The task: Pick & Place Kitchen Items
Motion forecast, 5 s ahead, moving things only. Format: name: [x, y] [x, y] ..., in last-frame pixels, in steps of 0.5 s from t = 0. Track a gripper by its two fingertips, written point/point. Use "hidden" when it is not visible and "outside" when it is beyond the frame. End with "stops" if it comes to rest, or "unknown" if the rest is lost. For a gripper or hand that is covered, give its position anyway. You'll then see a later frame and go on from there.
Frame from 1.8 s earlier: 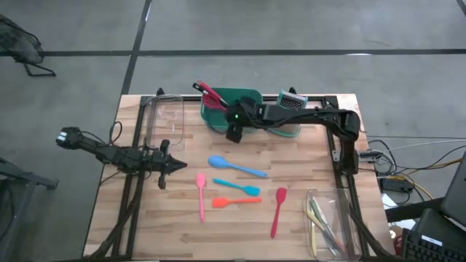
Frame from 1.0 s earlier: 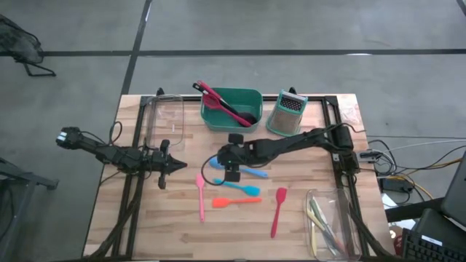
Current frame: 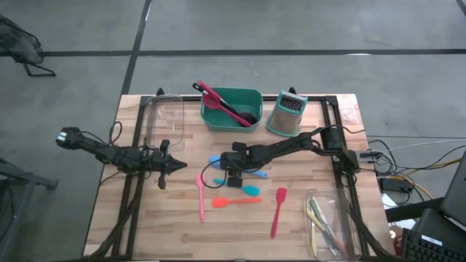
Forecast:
large light blue spoon: [234, 166] [232, 162] [229, 158] [226, 154] [223, 119] [227, 97] [229, 104] [229, 110] stops
robot's right gripper: [229, 169]/[230, 163] [229, 167]/[229, 166] [226, 166]/[226, 165] [220, 153]/[220, 152] [216, 118]/[216, 117] [222, 92]/[223, 91] [224, 101]/[224, 100] [224, 106]/[227, 101] [217, 113]/[219, 107] [219, 113]/[219, 113] [242, 119]/[242, 119]

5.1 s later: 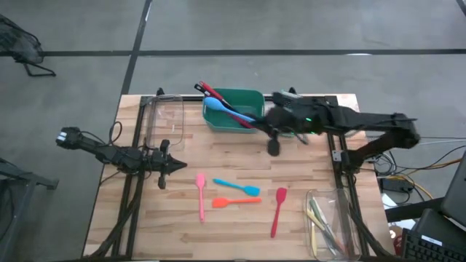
robot's left gripper: [187, 165]/[187, 165] [187, 165]/[187, 165] [187, 165]/[187, 165] [187, 165]/[187, 165] [187, 165]/[187, 165] [187, 165]/[187, 165] [186, 157]/[186, 157] [181, 149]/[181, 150] [194, 158]/[194, 161] [194, 162]/[201, 168] [196, 172]/[205, 177]
robot's right gripper: [249, 123]/[249, 123] [279, 135]/[279, 135] [288, 142]/[288, 142] [301, 145]/[301, 145] [302, 150]/[302, 150] [300, 144]/[300, 144] stops

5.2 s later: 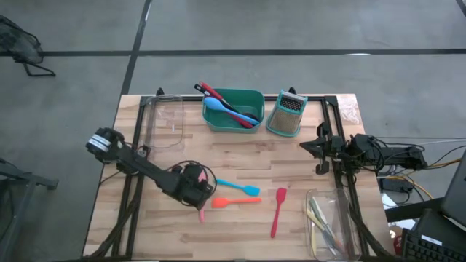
small pink spatula: [201, 195] [201, 195] [200, 195] [199, 195] [199, 196] [198, 195] [195, 190] [188, 181] [174, 153] [163, 126] hidden
robot's left gripper: [197, 174]/[206, 179] [198, 178]/[206, 183] [199, 180]/[202, 182] [200, 182]/[202, 184] [197, 178]/[206, 183] [196, 179]/[205, 185] [196, 180]/[198, 182] [197, 177]/[198, 177] [184, 139]/[185, 140] [160, 102]/[162, 103] [159, 97]/[161, 98]

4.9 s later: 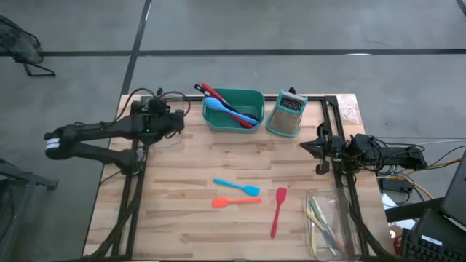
robot's left gripper: [159, 98]/[161, 98] [165, 99]/[167, 100] [171, 109]/[172, 109] [168, 115]/[170, 116] [168, 114]/[173, 118] [194, 125]/[198, 129] [232, 174]/[233, 182] [247, 179]/[247, 186] [248, 186]/[248, 193] [247, 188]/[246, 194] [246, 183]/[246, 189]

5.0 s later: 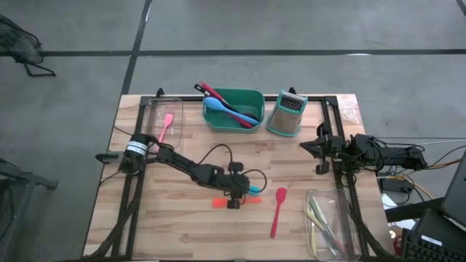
small turquoise spatula: [239, 186] [237, 184] [224, 169] [193, 139] [168, 122] [165, 126] stops
robot's left gripper: [246, 183]/[246, 189] [247, 182]/[247, 184] [238, 172]/[238, 173] [196, 121]/[197, 122] [170, 107]/[171, 107] [166, 114]/[168, 115] [167, 113]/[170, 115] [184, 125]/[189, 130] [200, 151]/[202, 162] [211, 177]/[212, 191] [219, 188]/[219, 202]

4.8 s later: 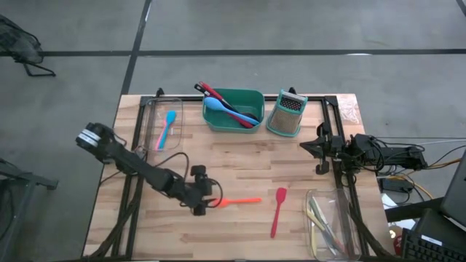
small orange spatula: [234, 202] [234, 202] [234, 202] [234, 202] [234, 202] [232, 201] [232, 201] [232, 201] [233, 200] [229, 201] [210, 170]
robot's left gripper: [215, 183]/[216, 197] [220, 192]/[220, 205] [221, 195]/[221, 208] [218, 197]/[219, 204] [218, 200]/[218, 202] [217, 200]/[217, 201] [214, 192]/[214, 201] [215, 189]/[215, 203] [212, 191]/[213, 197] [216, 196]/[216, 197] [192, 166]/[193, 168]

